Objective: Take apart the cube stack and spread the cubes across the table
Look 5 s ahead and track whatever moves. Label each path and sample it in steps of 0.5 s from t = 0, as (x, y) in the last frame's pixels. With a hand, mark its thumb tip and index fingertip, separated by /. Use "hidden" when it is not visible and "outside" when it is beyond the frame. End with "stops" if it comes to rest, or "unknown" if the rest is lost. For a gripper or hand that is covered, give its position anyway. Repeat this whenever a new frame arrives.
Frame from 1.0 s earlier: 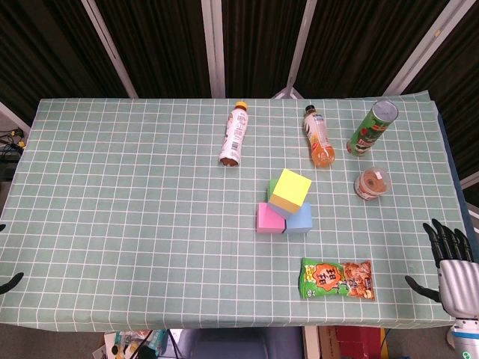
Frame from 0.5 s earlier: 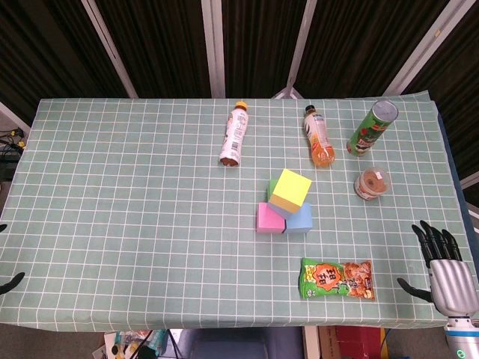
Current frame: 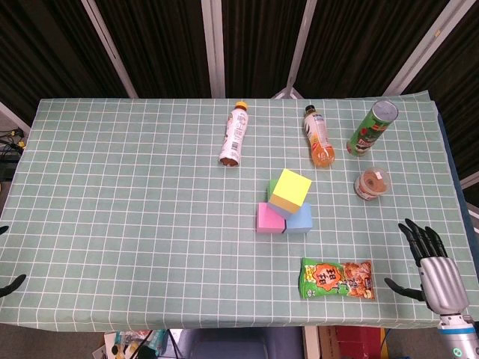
yellow cube: (290, 191) (290, 191) (290, 191) (284, 191) (284, 191) (283, 188) (219, 172) (196, 171) stops
blue cube: (285, 202) (285, 202) (285, 202) (282, 202) (282, 202) (281, 200) (242, 184) (237, 188) stops
blue cube: (299, 218) (299, 218) (299, 218) (298, 218) (298, 218) (299, 216) (284, 213) (294, 194) (332, 206) (318, 227) (319, 227)
pink cube: (271, 218) (271, 218) (271, 218) (271, 218) (271, 218) (271, 218) (256, 220) (241, 219) stops
left robot hand: (25, 275)/(8, 227) (22, 273)/(3, 225) (22, 272)/(2, 224) (22, 269)/(2, 221) stops
right robot hand: (385, 279)/(399, 224) (349, 258)/(358, 203) (315, 249)/(321, 196) (294, 241)/(302, 192) (290, 233)/(298, 197) (291, 230)/(298, 194) (277, 229)/(276, 193) (287, 210)/(289, 173) (323, 221)/(329, 185) (315, 248)/(314, 200) (304, 248)/(302, 193)

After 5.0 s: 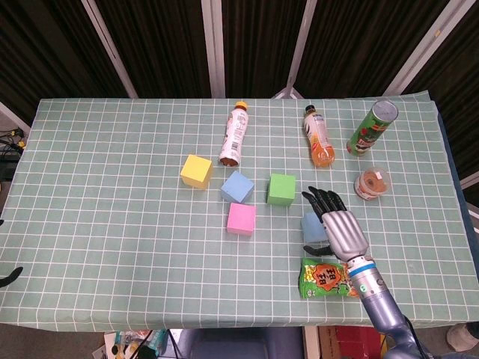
pink cube: (241, 219) (241, 219) (241, 219) (239, 219) (240, 219) (241, 220) (239, 221) (249, 228) (255, 245) (247, 248) (248, 248)
right robot hand: (304, 248)/(302, 193) (269, 250)/(268, 197) (252, 245)/(251, 194) (247, 244)/(247, 201) (242, 239)/(242, 199) (241, 237)/(242, 199) (239, 237)/(242, 203) (249, 244)/(251, 211) (256, 261)/(256, 227) (257, 267)/(253, 214) (300, 243)/(308, 188)

